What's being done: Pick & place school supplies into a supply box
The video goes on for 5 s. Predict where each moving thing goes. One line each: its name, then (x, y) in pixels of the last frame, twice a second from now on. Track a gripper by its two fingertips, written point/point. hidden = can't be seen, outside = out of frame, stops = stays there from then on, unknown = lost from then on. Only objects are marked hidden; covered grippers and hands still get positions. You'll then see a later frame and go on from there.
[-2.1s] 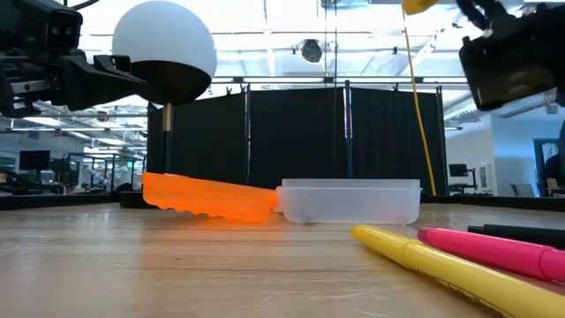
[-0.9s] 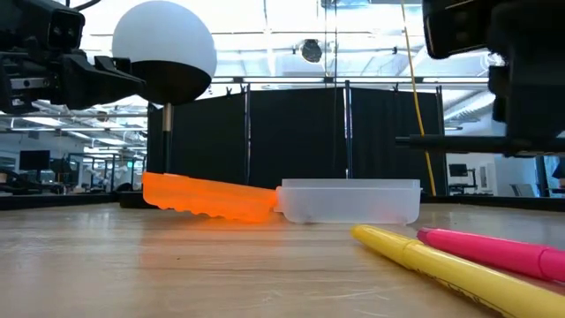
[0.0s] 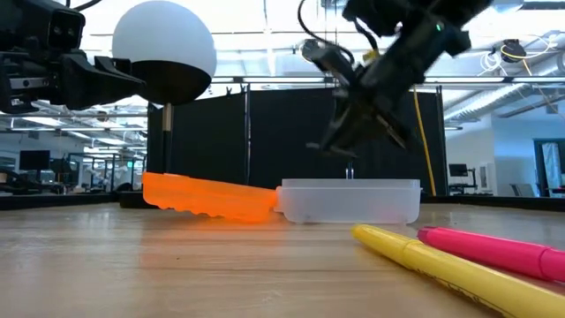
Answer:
black marker: (332, 149) (347, 174) hidden hidden hidden hidden hidden hidden hidden hidden hidden
robot's left gripper: (147, 82)/(142, 83) (147, 83)/(143, 83) (147, 82)/(143, 82) (147, 81)/(143, 81) (148, 79)/(144, 79) (150, 73)/(147, 73) (150, 73)/(146, 74) (149, 87)/(145, 87) (160, 100)/(158, 100) (132, 66)/(129, 66) (115, 58)/(114, 58)
robot's right gripper: (322, 137)/(324, 138) (339, 162)/(341, 164) (339, 180)/(344, 183) (335, 168)/(347, 178) (355, 41)/(358, 50) (387, 87)/(387, 87) (401, 92)/(401, 92) (417, 74)/(417, 74) (431, 62)/(431, 62) (433, 88)/(433, 88) (432, 85)/(432, 85)

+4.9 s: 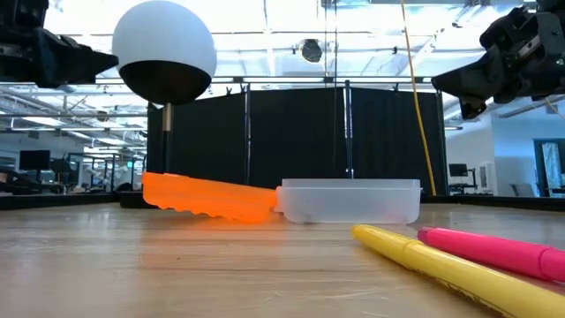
robot's left gripper: (115, 59)/(114, 59) (120, 65)/(119, 65) (199, 53)/(199, 53) (309, 58)/(297, 60) (407, 62)/(333, 92) (447, 158)/(362, 207) (446, 205)/(369, 255) (414, 228)/(334, 261) (427, 232)/(326, 276) (552, 153)/(414, 221) outside/(535, 118)
robot's right gripper: (433, 87)/(433, 87) (431, 69)/(431, 69) (431, 61)/(431, 61) (431, 60)/(431, 60) (431, 56)/(431, 56) (429, 63)/(429, 63) (427, 71)/(427, 71) (427, 75)/(427, 75) (427, 75)/(427, 75) (426, 72)/(426, 73) (427, 78)/(427, 78)

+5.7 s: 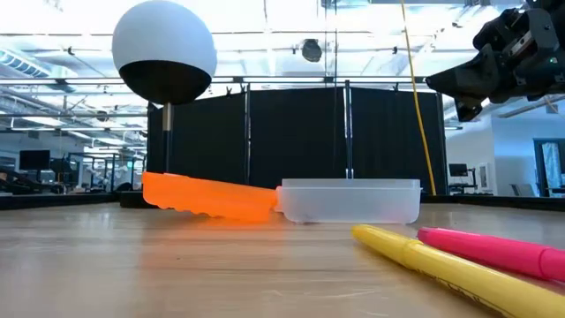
pink highlighter: (505, 254) (505, 254) (505, 254) (505, 254) (505, 254) (505, 254) (505, 254) (505, 254) (502, 254) (496, 253) (487, 251)
robot's left gripper: outside outside (67, 6)/(66, 6) (55, 5)/(55, 5) (103, 26)/(97, 24) (102, 23)/(97, 20) (102, 14)/(97, 12) (102, 15)/(97, 12) (102, 19)/(97, 16) stops
robot's right gripper: (427, 88)/(427, 88) (431, 79)/(431, 79) (431, 46)/(431, 46) (415, 16)/(415, 16) outside outside (541, 64)/outside outside outside outside outside

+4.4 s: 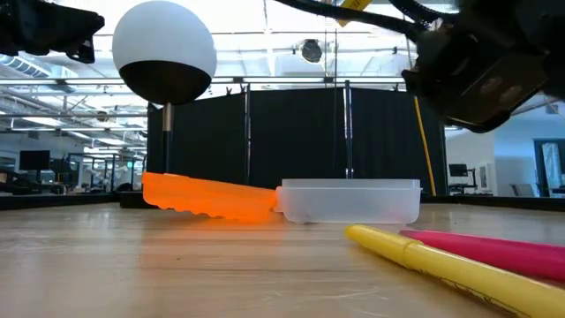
pink highlighter: (498, 254) (489, 251) (459, 165) (341, 58) (298, 104) hidden hidden hidden hidden hidden hidden
yellow highlighter: (468, 276) (464, 271) (459, 265) stops
robot's left gripper: (102, 19)/(97, 16) (99, 18)/(93, 14) (99, 25)/(93, 22) (99, 25)/(93, 22) (99, 30)/(93, 27) (99, 31)/(93, 28) (99, 32)/(93, 29) (99, 32)/(93, 29) (100, 26)/(94, 22) (100, 27)/(94, 25) (121, 65)/(118, 62)
robot's right gripper: outside outside outside (353, 49)/(356, 51) (298, 107)/(300, 109) (317, 183)/(319, 185) (314, 183)/(325, 189) (302, 113)/(314, 124) (361, 8)/(364, 16) (388, 48)/(388, 48) (435, 32)/(435, 32)

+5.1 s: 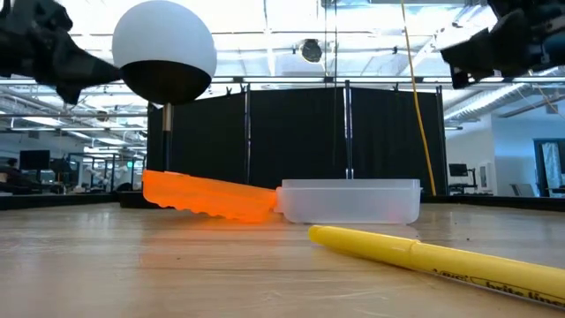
yellow highlighter: (459, 265) (459, 265) (459, 265) (459, 265) (459, 265) (459, 265) (459, 265) (451, 265) (419, 240) (365, 212) (353, 225)
robot's left gripper: (123, 75)/(122, 72) (136, 103)/(136, 101) (202, 65)/(201, 64) (331, 25)/(331, 22) outside (506, 52)/(530, 10) (555, 121)/outside (518, 226)/(510, 257) (493, 275)/(490, 282) (331, 143)/(325, 143) (332, 139)/(332, 139)
robot's right gripper: (438, 37)/(438, 37) (454, 62)/(454, 62) (477, 24)/(477, 24) (502, 1)/(502, 1) (500, 3)/(500, 3) (499, 5)/(499, 5) (498, 14)/(498, 14) (491, 30)/(491, 30) stops

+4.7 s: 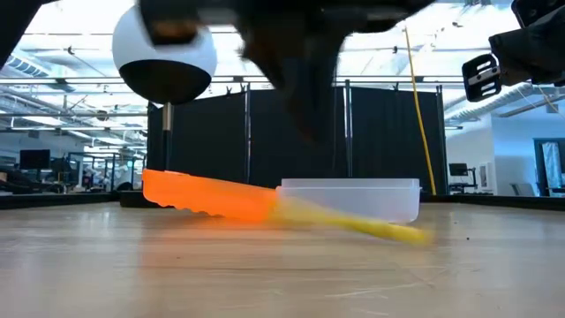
yellow highlighter: (343, 221) (359, 228) stops
robot's left gripper: (315, 133)/(315, 133) (325, 140)/(323, 141) (226, 19)/(226, 19) outside (128, 50)/(128, 50) (139, 63)/(137, 62) (144, 83)/(144, 82) (146, 82)/(143, 80) (146, 80)/(143, 77) (147, 71)/(144, 68) (147, 71)/(144, 68)
robot's right gripper: (488, 30)/(488, 30) (479, 37)/(479, 37) (476, 55)/(476, 55) (475, 52)/(475, 52) (463, 66)/(463, 66) (433, 39)/(433, 39) (389, 72)/(389, 72) (367, 130)/(358, 131) (388, 189)/(371, 178) (395, 258)/(383, 240) (392, 268)/(392, 267)

